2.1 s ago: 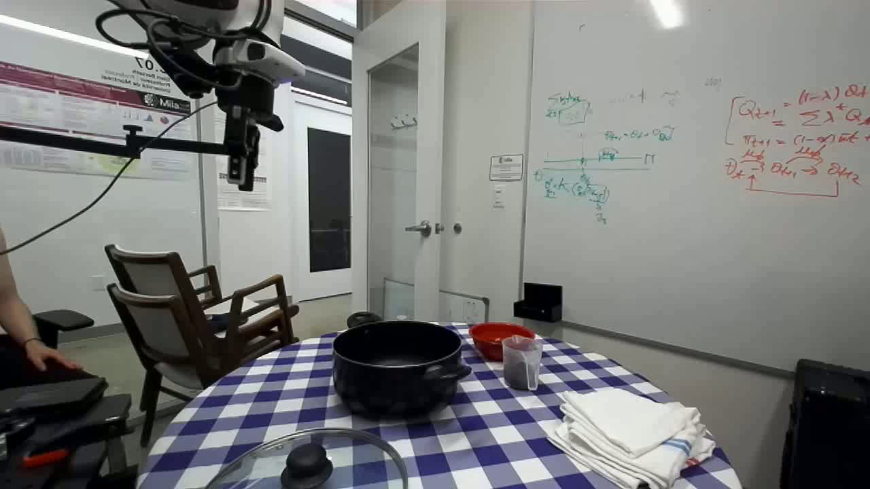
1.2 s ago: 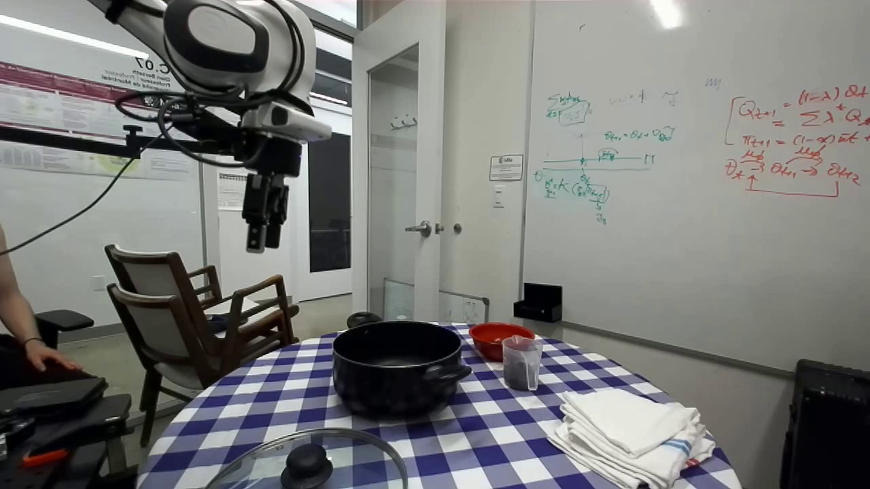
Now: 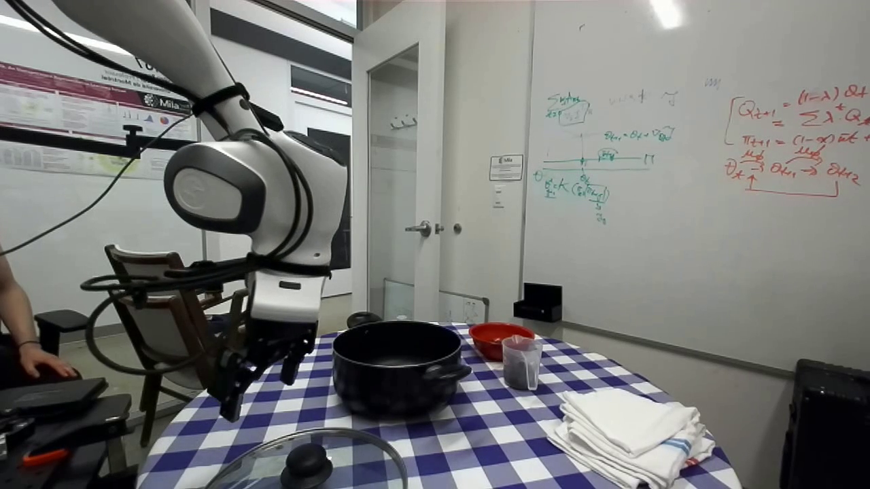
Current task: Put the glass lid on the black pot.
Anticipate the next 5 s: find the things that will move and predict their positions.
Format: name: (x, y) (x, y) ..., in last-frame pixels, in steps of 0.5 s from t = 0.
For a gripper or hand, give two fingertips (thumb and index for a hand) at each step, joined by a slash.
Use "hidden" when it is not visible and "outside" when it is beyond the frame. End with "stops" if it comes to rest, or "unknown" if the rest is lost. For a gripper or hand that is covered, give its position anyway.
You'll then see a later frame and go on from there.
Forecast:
gripper: (231, 419)/(284, 386) (241, 448)/(298, 411) (278, 462)/(329, 423) (283, 484)/(332, 443) outside/(328, 458) (297, 486)/(342, 445) (297, 477)/(340, 438) (285, 475)/(327, 436) (275, 482)/(320, 442) (281, 480)/(312, 452) (284, 477)/(308, 456)

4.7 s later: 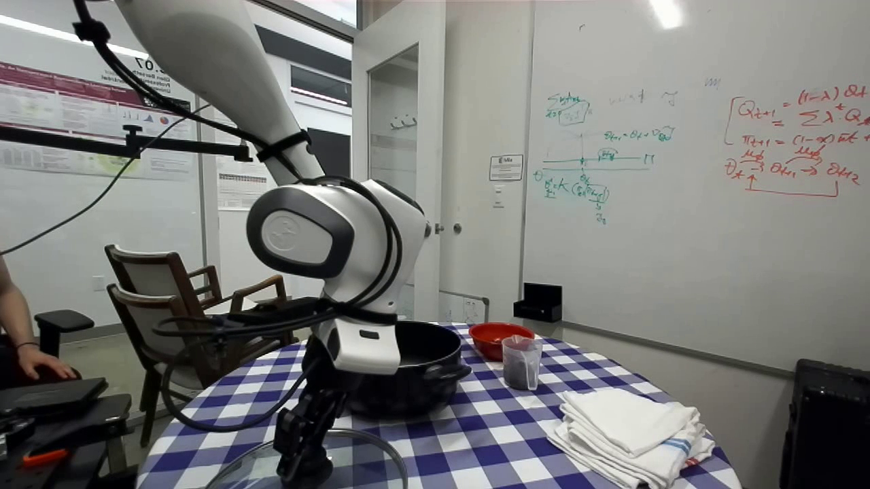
glass lid with black knob: (306, 481) (310, 466) (331, 390) (351, 327) (367, 311) (384, 294) (395, 287) (392, 302) (390, 313) (392, 320) (396, 324)
human hand on the right: (37, 379)/(69, 379) (37, 379)/(70, 379) (38, 377)/(73, 377) (40, 374)/(75, 374) (45, 370)/(79, 369) (50, 367)/(83, 365) stops
gripper: (284, 477)/(308, 456) (281, 482)/(306, 460) (273, 447)/(306, 432) (344, 266)/(359, 268) (380, 210)/(377, 214) (390, 239)/(383, 239) (392, 272)/(384, 270) (389, 288)/(380, 284) (387, 298)/(378, 293) (388, 307)/(380, 302) (395, 309)/(387, 304)

